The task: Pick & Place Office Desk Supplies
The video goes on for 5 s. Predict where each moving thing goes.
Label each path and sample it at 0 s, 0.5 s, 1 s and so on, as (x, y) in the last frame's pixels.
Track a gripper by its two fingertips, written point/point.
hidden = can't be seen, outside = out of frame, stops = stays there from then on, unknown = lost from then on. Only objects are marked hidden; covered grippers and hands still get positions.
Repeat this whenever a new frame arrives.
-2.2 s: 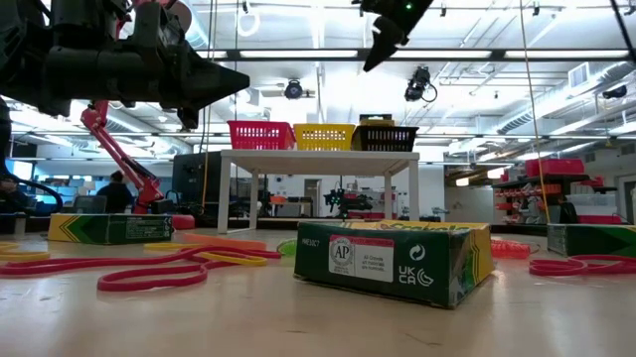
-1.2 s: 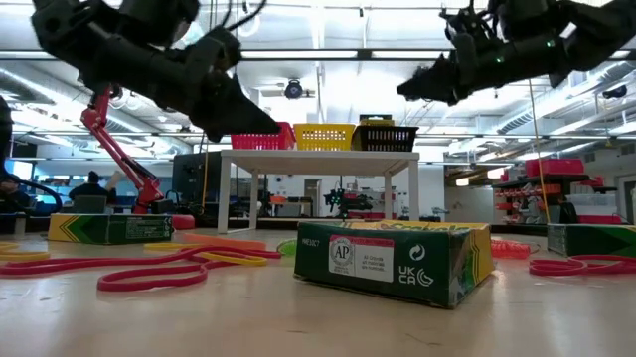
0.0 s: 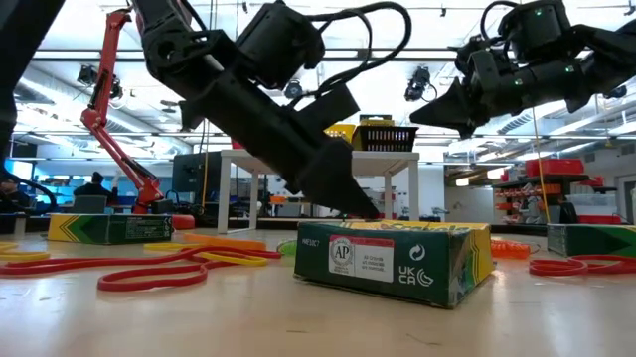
red rubber band: hidden hidden hidden hidden (369, 193) (358, 144) (335, 80) (327, 74) (294, 69) (272, 87) (271, 116)
robot's left gripper: (369, 211)/(377, 215) (368, 222)/(374, 228) (372, 222)/(377, 229) (374, 225)/(376, 227) (375, 177)/(375, 178) (354, 69)/(354, 68) (333, 2)/(333, 1) outside (295, 5)/(295, 5) (275, 44)/(275, 44) (273, 96)/(273, 95)

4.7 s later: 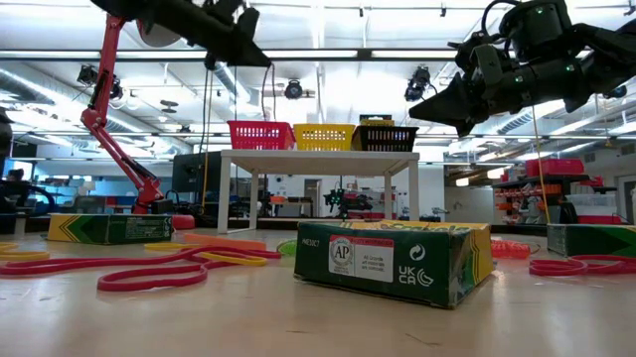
red rubber band: (269, 102) (272, 126) hidden hidden hidden hidden hidden hidden hidden hidden hidden
robot's left gripper: (272, 64)/(272, 64) (274, 103)/(277, 102) (271, 74)/(273, 73) (270, 55)/(269, 55) (271, 82)/(271, 82) (275, 81)/(275, 81) (257, 90)/(257, 89) stops
robot's right gripper: (410, 112)/(409, 113) (410, 112)/(409, 113) (410, 115)/(410, 116) (410, 115)/(410, 116) (410, 114)/(410, 115) (413, 117)/(413, 118) (426, 142)/(426, 142) (458, 173)/(457, 180) (461, 239)/(456, 239) (460, 236)/(459, 237) (385, 105)/(385, 106)

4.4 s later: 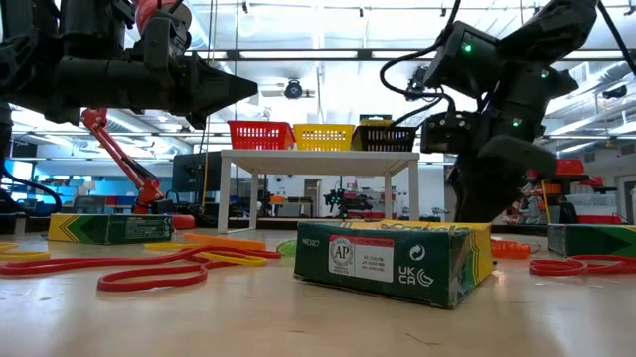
robot's left gripper: (257, 89)/(257, 88) (257, 89)/(257, 88) (257, 88)/(257, 88) (257, 91)/(257, 91) (257, 91)/(257, 91) (257, 92)/(257, 92) (276, 116)/(276, 116) (289, 129)/(289, 129) (278, 116)/(277, 114) (222, 180)/(213, 177) (196, 250)/(181, 253)
robot's right gripper: (459, 245)/(457, 244) (409, 134)/(409, 134) (332, 87)/(332, 87) (326, 130)/(327, 130) (320, 126)/(325, 124) (353, 92)/(354, 92) (412, 126)/(412, 126) (411, 113)/(411, 114) (413, 116)/(414, 117) stops

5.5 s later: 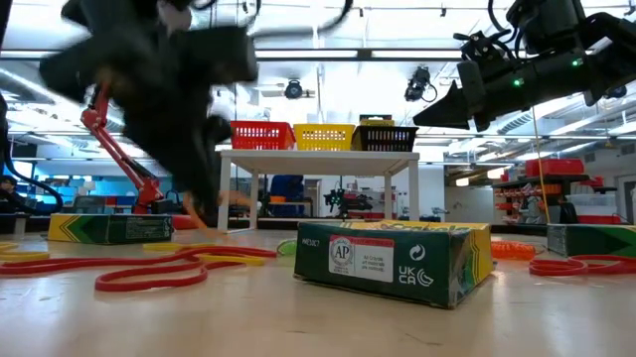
orange coil hair tie: (220, 212) (255, 122) hidden hidden hidden hidden hidden hidden hidden hidden hidden
robot's left gripper: (214, 201)/(213, 201) (270, 87)/(270, 87) (271, 109)/(271, 109) (267, 134)/(270, 133) (265, 122)/(269, 120) (259, 124)/(267, 121) (290, 78)/(290, 77) (280, 56)/(280, 55) (272, 50)/(271, 49) stops

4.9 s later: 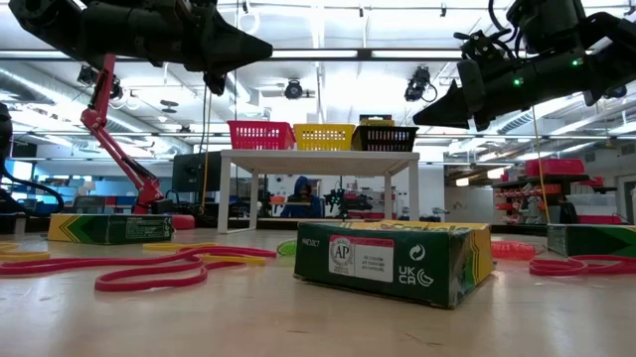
coral red coil hair tie: (505, 249) (505, 249) (505, 249) (505, 249) (505, 249) (504, 249) (501, 250) (496, 250) (490, 249) (470, 234) (442, 208)
robot's right gripper: (413, 119)/(414, 120) (410, 109)/(410, 112) (428, 89)/(427, 94) (420, 105)/(419, 109) (399, 157)/(399, 159) (432, 191)/(428, 193) (481, 245)/(473, 243) (478, 248)/(473, 247) (482, 250)/(478, 249) (452, 230)/(451, 230) (429, 204)/(429, 204)

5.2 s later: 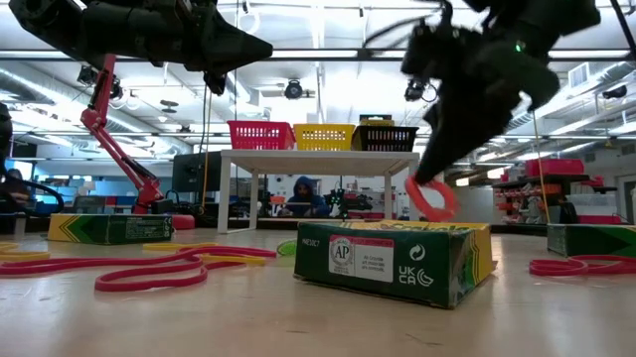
coral red coil hair tie: (430, 198) (372, 112) (339, 109) (319, 122) hidden hidden hidden hidden hidden hidden hidden
robot's left gripper: (272, 50)/(272, 49) (272, 50)/(272, 49) (272, 50)/(272, 49) (272, 50)/(272, 49) (272, 50)/(272, 49) (272, 50)/(272, 49) (272, 50)/(272, 49) (274, 35)/(273, 34) (285, 46)/(285, 45) (256, 128)/(254, 124) (208, 233)/(198, 234)
robot's right gripper: (418, 182)/(418, 182) (367, 94)/(367, 94) (332, 80)/(333, 80) (322, 120)/(323, 120) (318, 127)/(324, 127) (343, 70)/(344, 70) (399, 72)/(399, 72) (422, 75)/(422, 75) (422, 75)/(422, 75) (422, 80)/(422, 80) (423, 82)/(423, 82)

